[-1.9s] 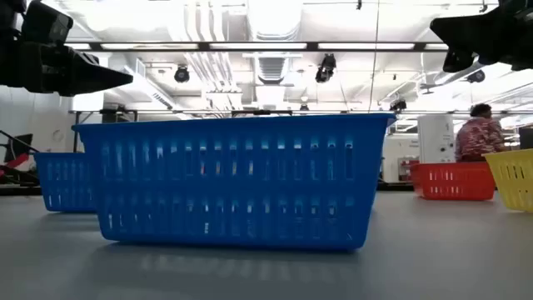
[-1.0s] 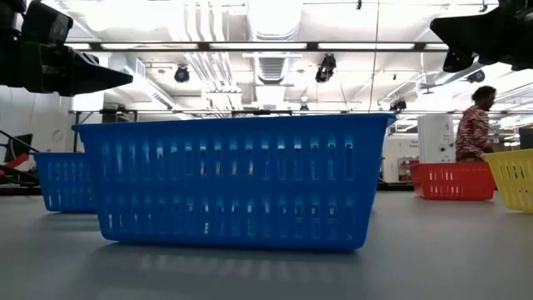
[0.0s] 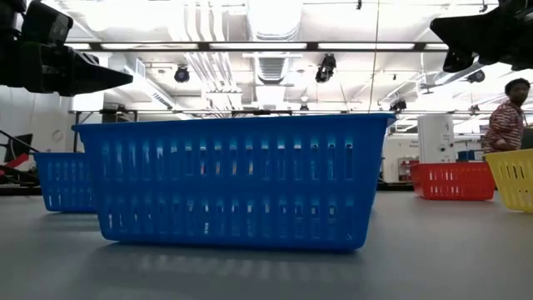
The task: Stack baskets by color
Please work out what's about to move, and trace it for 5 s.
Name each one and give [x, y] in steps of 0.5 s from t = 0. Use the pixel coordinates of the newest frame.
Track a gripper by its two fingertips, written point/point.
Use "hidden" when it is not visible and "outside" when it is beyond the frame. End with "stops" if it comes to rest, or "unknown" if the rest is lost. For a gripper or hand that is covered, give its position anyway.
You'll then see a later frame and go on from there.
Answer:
robot's left gripper: [131, 86]/[131, 86] [131, 86]/[131, 86] [132, 72]/[132, 72] [126, 17]/[126, 17] [132, 22]/[132, 22] [155, 12]/[155, 12] [192, 23]/[192, 23] [125, 82]/[125, 82] [69, 117]/[68, 117] [84, 128]/[71, 121] [98, 128]/[85, 122]
robot's right gripper: [434, 33]/[434, 33] [434, 33]/[434, 33] [434, 33]/[434, 33] [435, 33]/[435, 33] [435, 31]/[435, 31] outside stops

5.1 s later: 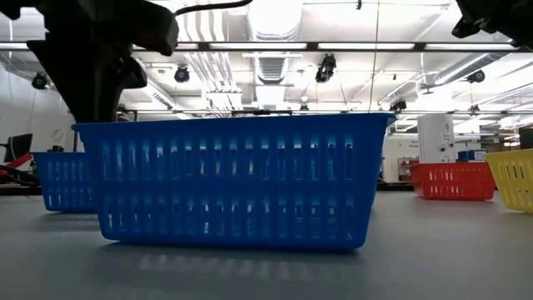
blue plastic basket: [107, 182] [107, 182] [107, 182] [144, 156] [208, 112] [271, 68] [285, 89] [300, 110] [312, 129] [314, 138] [316, 154]
robot's left gripper: [101, 132]/[88, 127] [103, 148]/[89, 145] [101, 170]/[87, 170] [101, 155]/[101, 155] [183, 59]/[183, 59] [258, 49]/[258, 49] [288, 82]/[288, 82] [293, 107]/[293, 107] [295, 117]/[295, 117] [298, 126]/[298, 126] [301, 127]/[301, 127]

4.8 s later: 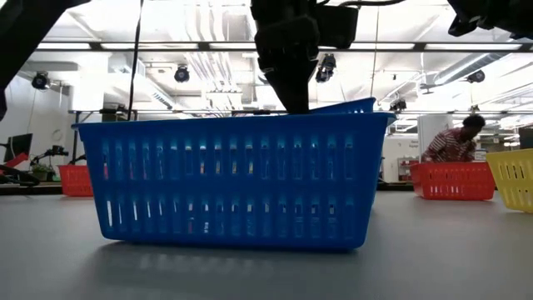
blue plastic basket: [315, 142] [318, 173] stops
red plastic basket: [187, 179] [187, 179] [187, 179] [187, 179] [187, 179] [187, 179] [187, 179] [187, 177] [188, 173] [189, 168] [156, 143]
robot's left gripper: [299, 127]/[299, 127] [301, 122]/[302, 122] [300, 83]/[300, 81] [288, 95]/[289, 93] [198, 116]/[198, 115] [158, 142]/[156, 142] [166, 147]/[161, 150] [171, 170]/[165, 174] [172, 180]/[168, 185] [175, 177]/[175, 177] [147, 138]/[147, 138]
robot's right gripper: outside outside outside [433, 0]/[433, 0] [429, 5]/[429, 5] stops

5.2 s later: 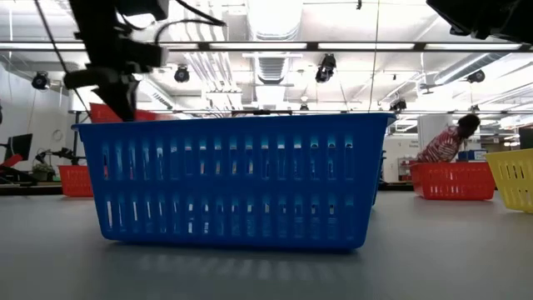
red plastic basket: [133, 127] [121, 129] [109, 131] [110, 146] [114, 164] [115, 167] [112, 175] stops
robot's left gripper: [131, 124]/[131, 124] [109, 116]/[109, 116] [106, 120]/[106, 120] [115, 142]/[115, 142] [117, 158]/[117, 158] [117, 162]/[117, 162] [122, 155]/[121, 156] [187, 101]/[187, 99] [219, 74]/[218, 71] [225, 66]/[224, 64] [237, 36]/[237, 34]
robot's right gripper: [427, 8]/[427, 8] [427, 8]/[427, 8] [427, 8]/[427, 8] [427, 6]/[427, 6] [427, 6]/[427, 6] [427, 6]/[427, 6] [427, 10]/[427, 10] [426, 31]/[426, 31] [425, 36]/[425, 36] [425, 37]/[425, 37] [418, 35]/[417, 35]

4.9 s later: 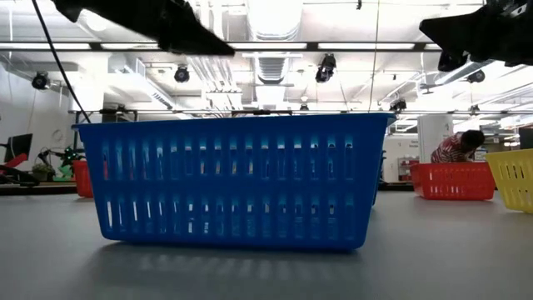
robot's left gripper: [232, 51]/[231, 50] [245, 19]/[246, 15] [254, 35]/[255, 32] [243, 47]/[243, 47] [198, 25]/[196, 24] [184, 5]/[183, 4] [184, 5]/[183, 3] outside outside stops
robot's right gripper: [420, 36]/[420, 36] [414, 34]/[414, 34] [415, 27]/[415, 27] [412, 22]/[412, 22] [396, 18]/[396, 18] [352, 21]/[352, 21] [335, 45]/[335, 45] [353, 105]/[353, 105] [343, 146]/[341, 145] [336, 173]/[333, 170] [338, 170]/[338, 170]

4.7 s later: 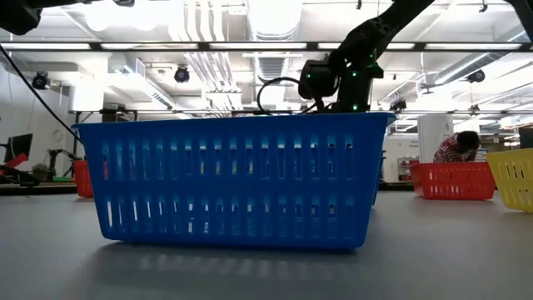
yellow plastic basket: hidden hidden hidden [455, 62] [519, 106] [523, 134] [528, 161] [530, 172] stops
robot's left gripper: outside outside outside outside outside outside outside outside outside [209, 21]/[206, 10] outside
robot's right gripper: [336, 177]/[335, 175] [341, 147]/[341, 147] [372, 65]/[372, 65] [530, 12]/[530, 12] outside outside outside outside [438, 2]/[438, 2] [352, 11]/[352, 11] outside

